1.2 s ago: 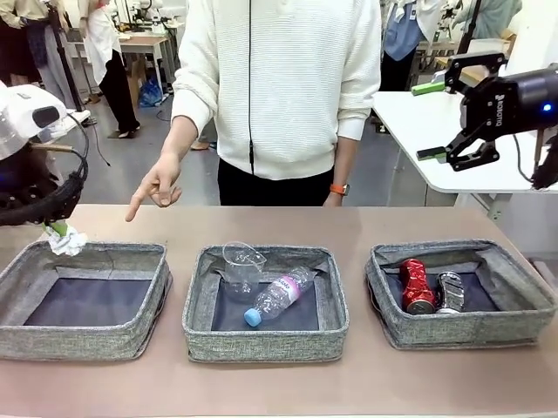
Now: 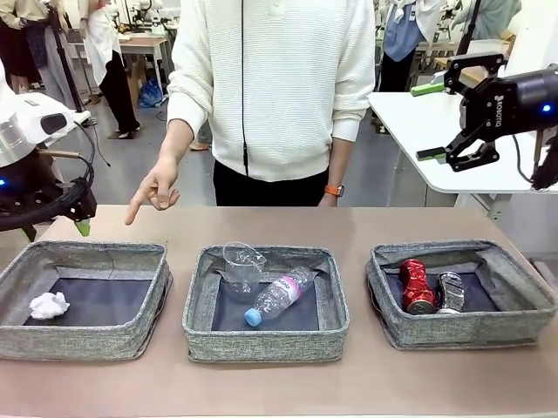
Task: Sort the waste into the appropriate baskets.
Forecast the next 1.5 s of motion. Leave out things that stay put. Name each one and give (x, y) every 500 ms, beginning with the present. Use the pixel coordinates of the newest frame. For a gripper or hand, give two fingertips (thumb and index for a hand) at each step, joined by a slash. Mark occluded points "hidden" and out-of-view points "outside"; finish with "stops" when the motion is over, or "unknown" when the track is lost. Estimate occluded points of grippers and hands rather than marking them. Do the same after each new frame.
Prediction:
crumpled white paper: (49, 306) (48, 315) (48, 321) (48, 321)
hand on the left: (164, 207)/(127, 223) (196, 201)/(177, 210) (209, 201)/(202, 209) (196, 213)/(188, 223)
hand on the right: (315, 223)/(319, 236) (304, 221)/(308, 234) (295, 220)/(300, 233) (290, 220)/(295, 233)
robot's left gripper: (81, 233)/(37, 236) (105, 221)/(50, 237) (100, 110)/(78, 165) (88, 109)/(73, 164)

